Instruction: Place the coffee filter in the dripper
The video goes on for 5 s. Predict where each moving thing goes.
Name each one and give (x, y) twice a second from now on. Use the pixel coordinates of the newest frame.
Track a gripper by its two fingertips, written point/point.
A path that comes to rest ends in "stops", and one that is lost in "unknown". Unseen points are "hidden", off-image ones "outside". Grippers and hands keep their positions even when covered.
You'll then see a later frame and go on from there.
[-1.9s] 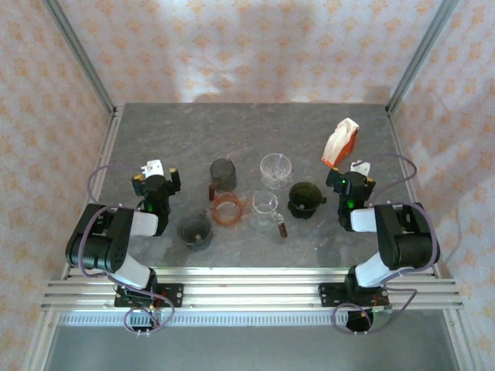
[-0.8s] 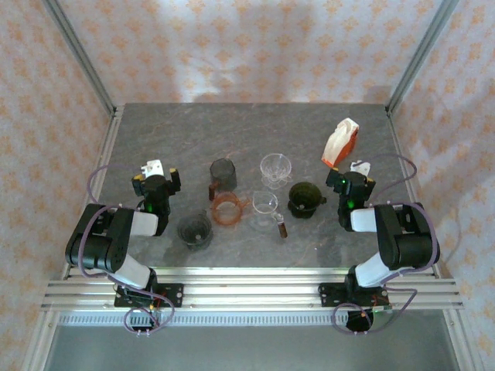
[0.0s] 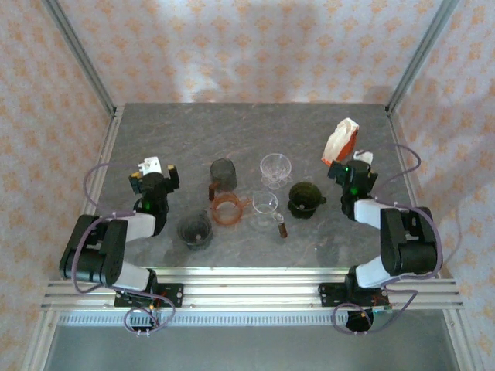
clear plastic dripper: (275, 170) (275, 170) (275, 170) (275, 170) (275, 170) (275, 170) (275, 170) (271, 174) (266, 178) (261, 183) (261, 192)
robot's left gripper: (140, 173)/(167, 167) (122, 163)/(145, 145) (137, 160)/(149, 142) (176, 176)/(191, 164) (185, 180)/(200, 170) (194, 183)/(213, 173) stops
robot's right gripper: (340, 164)/(366, 172) (355, 143)/(375, 163) (285, 160)/(309, 166) (254, 187)/(275, 185) (250, 205)/(268, 203) (267, 166)/(288, 169) (276, 159)/(291, 160) (283, 161)/(283, 161) (288, 156)/(288, 156) (279, 176)/(279, 176) (276, 197)/(276, 197)

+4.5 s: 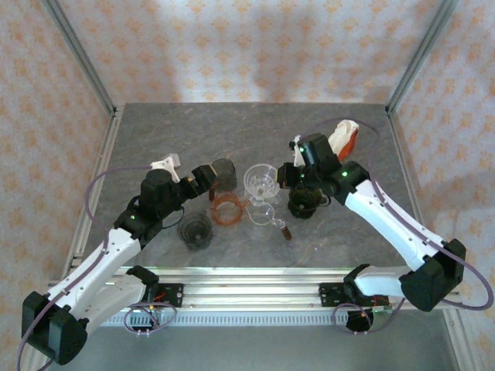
clear plastic dripper: (261, 183) (261, 192) (261, 200) (261, 206) stops
orange and white filter pack: (340, 143) (340, 143) (340, 143) (340, 143) (340, 143) (340, 143) (340, 143) (340, 143) (340, 143) (334, 143) (313, 143)
robot's left gripper: (193, 179)/(212, 169) (193, 180)/(212, 169) (193, 180)/(212, 169) (193, 180)/(212, 169) (195, 180)/(214, 169) (203, 184)/(220, 175) (203, 184)/(221, 175) (204, 185)/(222, 176) stops
robot's right gripper: (279, 176)/(279, 176) (276, 197)/(276, 197) (276, 197)/(276, 197) (276, 198)/(281, 199) (281, 190)/(300, 192) (328, 157)/(345, 166) (343, 147)/(352, 154) (342, 146)/(349, 151) (342, 146)/(348, 150) (343, 150)/(343, 150) (321, 146)/(321, 146)

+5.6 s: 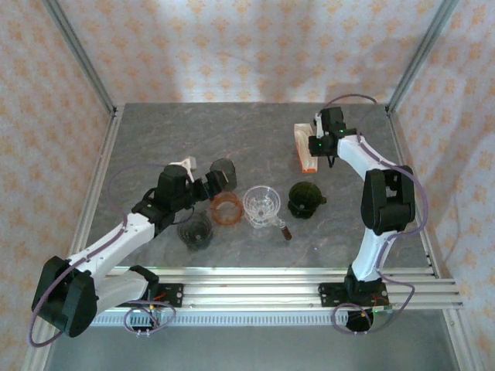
white paper coffee filter: hidden hidden hidden hidden hidden hidden (309, 147) (310, 146) (303, 158) (287, 192) (278, 195)
robot's left gripper: (206, 186)/(225, 177) (207, 184)/(225, 175) (206, 182)/(225, 173) (206, 182)/(225, 173) (206, 182)/(225, 173) (206, 183)/(225, 173) (207, 182)/(226, 173) (207, 177)/(226, 168) (214, 182)/(233, 176) (211, 187)/(229, 183) (212, 190)/(229, 187)
robot's right gripper: (314, 148)/(318, 148) (315, 144)/(324, 145) (308, 136)/(314, 137) (309, 138)/(313, 138) (309, 139)/(312, 139) (311, 138)/(311, 138) (313, 132)/(313, 132) (318, 127)/(318, 127) (304, 153)/(304, 153) (291, 187)/(291, 187) (272, 188)/(272, 188)

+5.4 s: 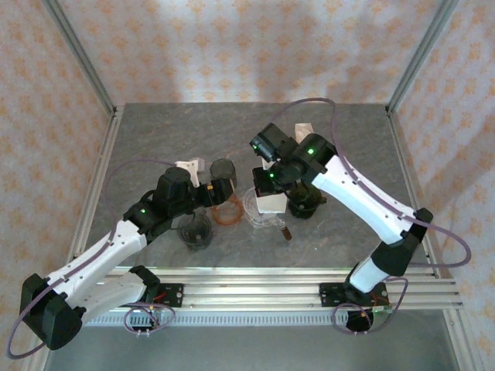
white paper coffee filter: (271, 198) (265, 201) (262, 202) stops
robot's left gripper: (214, 188)/(232, 184) (216, 189)/(234, 185) (221, 184)/(236, 181) (231, 193)/(246, 195) (231, 200)/(245, 202) (231, 201)/(248, 202) (234, 200)/(249, 201) (234, 200)/(249, 201) (235, 199)/(249, 200) stops
robot's right gripper: (262, 189)/(262, 189) (256, 192)/(256, 192) (252, 186)/(262, 184) (273, 194)/(284, 192) (273, 198)/(284, 197) (274, 201)/(285, 199) (273, 195)/(287, 194) (280, 195)/(281, 195) (279, 196)/(279, 196) (279, 196)/(279, 196) (274, 197)/(286, 195)

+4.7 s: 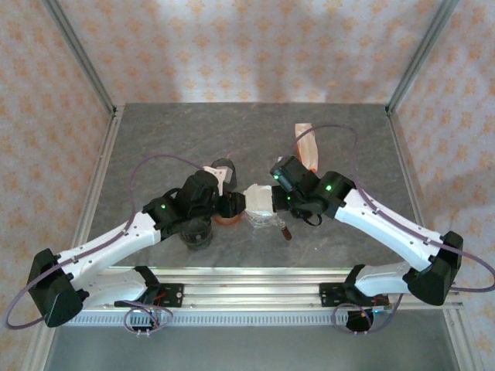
robot's right gripper: (280, 196)/(280, 196) (273, 197)/(287, 195) (268, 206)/(286, 201) (265, 212)/(284, 205) (264, 197)/(286, 192) (263, 202)/(284, 196) (265, 208)/(285, 202) (264, 208)/(285, 202) (268, 197)/(290, 192) (280, 193)/(303, 190) (284, 192)/(306, 190)

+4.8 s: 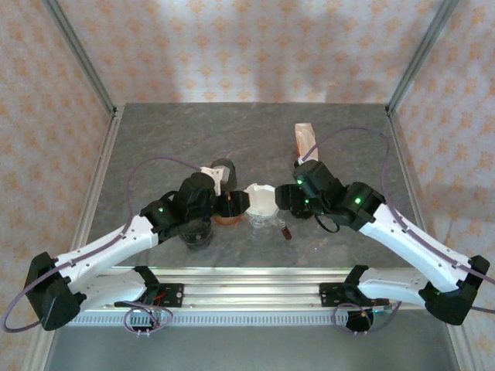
robot's left gripper: (235, 199)/(249, 198) (222, 201)/(232, 201) (233, 228)/(239, 228) (246, 241)/(249, 240) (241, 232)/(245, 232) (209, 200)/(220, 197) (206, 200)/(219, 199) (207, 198)/(221, 198) (213, 192)/(219, 192) (213, 193)/(216, 193) (211, 197)/(219, 196)
robot's right gripper: (281, 193)/(304, 191) (295, 200)/(317, 199) (295, 230)/(311, 229) (290, 240)/(302, 240) (285, 243)/(297, 243) (286, 241)/(298, 241) (288, 243)/(301, 244) stops

